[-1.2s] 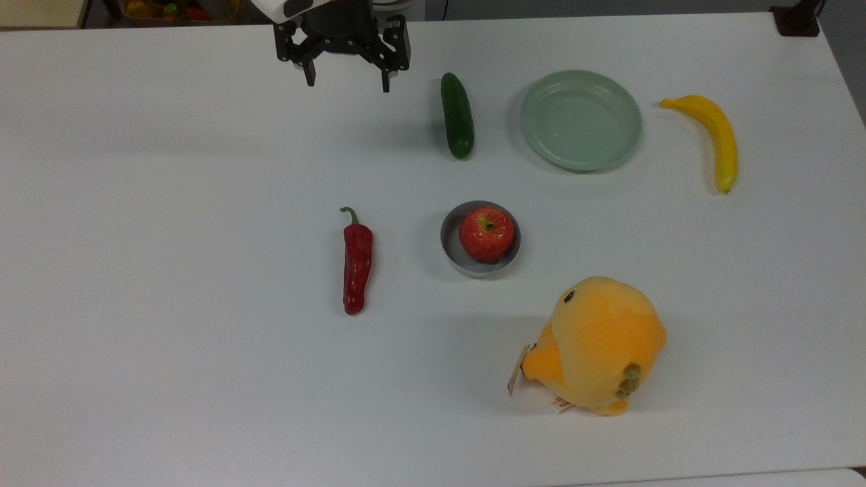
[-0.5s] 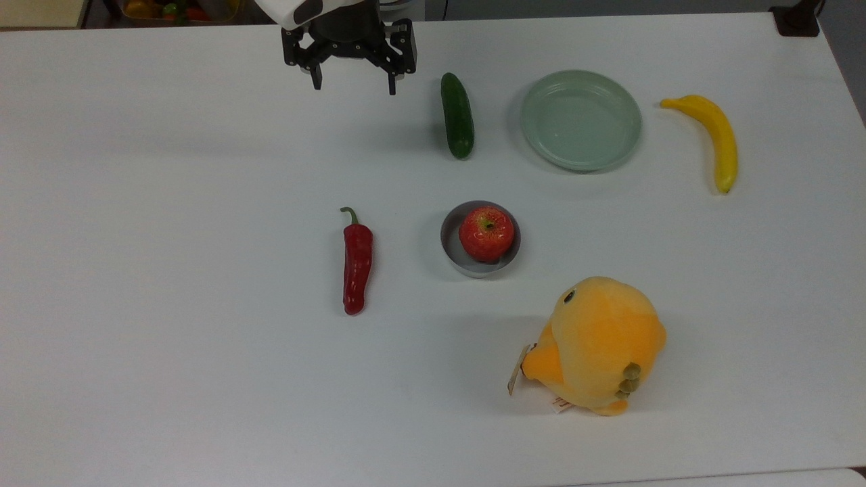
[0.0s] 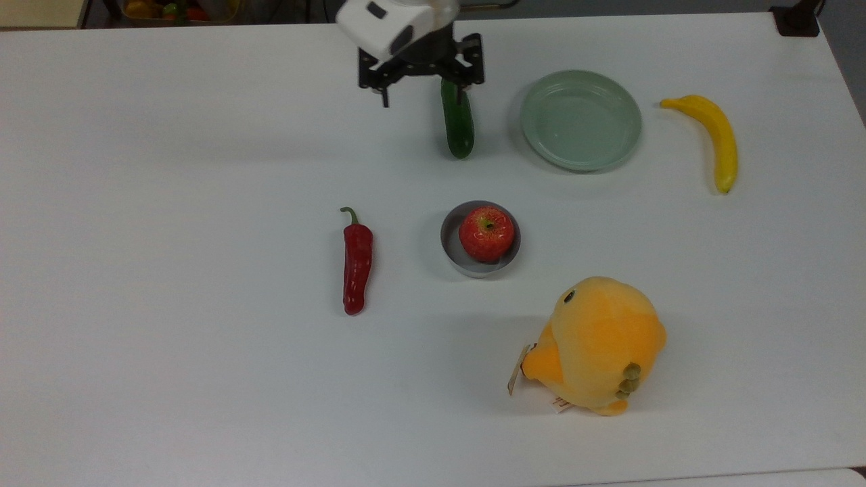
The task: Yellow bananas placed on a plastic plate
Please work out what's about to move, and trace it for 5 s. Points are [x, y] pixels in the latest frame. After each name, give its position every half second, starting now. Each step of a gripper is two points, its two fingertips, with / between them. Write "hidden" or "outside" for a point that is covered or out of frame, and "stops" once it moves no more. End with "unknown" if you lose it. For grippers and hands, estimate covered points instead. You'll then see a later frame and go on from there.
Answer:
yellow banana: [716, 133] [716, 133] [716, 133] [716, 133] [716, 133] [716, 133] [718, 132] [724, 135] [723, 131] [655, 108] [600, 115]
gripper: [399, 99]/[464, 97] [530, 106]/[595, 101] [652, 105]/[713, 100] [693, 116]/[747, 110] [699, 132]/[752, 126] [703, 132]/[752, 124] [709, 138]/[733, 133] [715, 139]/[732, 136] [720, 147]/[740, 144] [657, 106]/[675, 104] [598, 110]/[627, 108]

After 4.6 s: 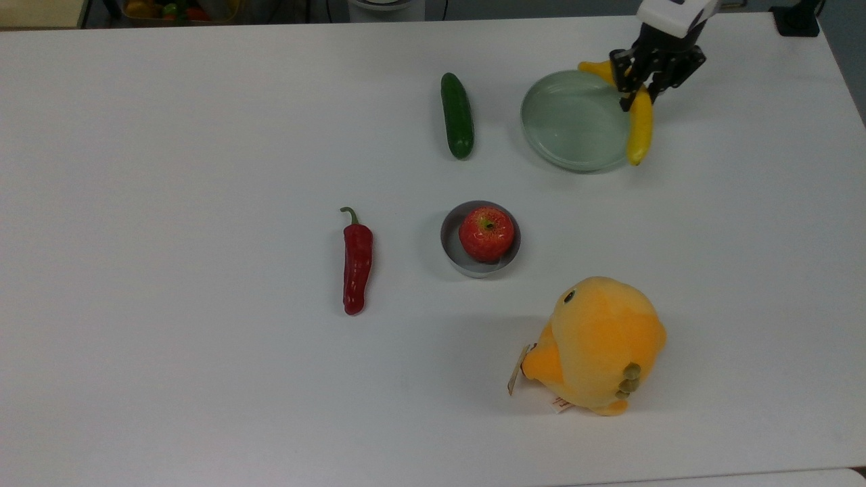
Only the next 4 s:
yellow banana: [633, 101] [590, 119] stops
gripper: [634, 108]/[653, 107] [592, 109]/[630, 107] [577, 103]/[626, 104] [519, 81]/[573, 83] [393, 91]/[455, 100] [364, 98]/[426, 104] [376, 100]/[438, 103] [376, 103]/[438, 104] [376, 108]/[438, 108]

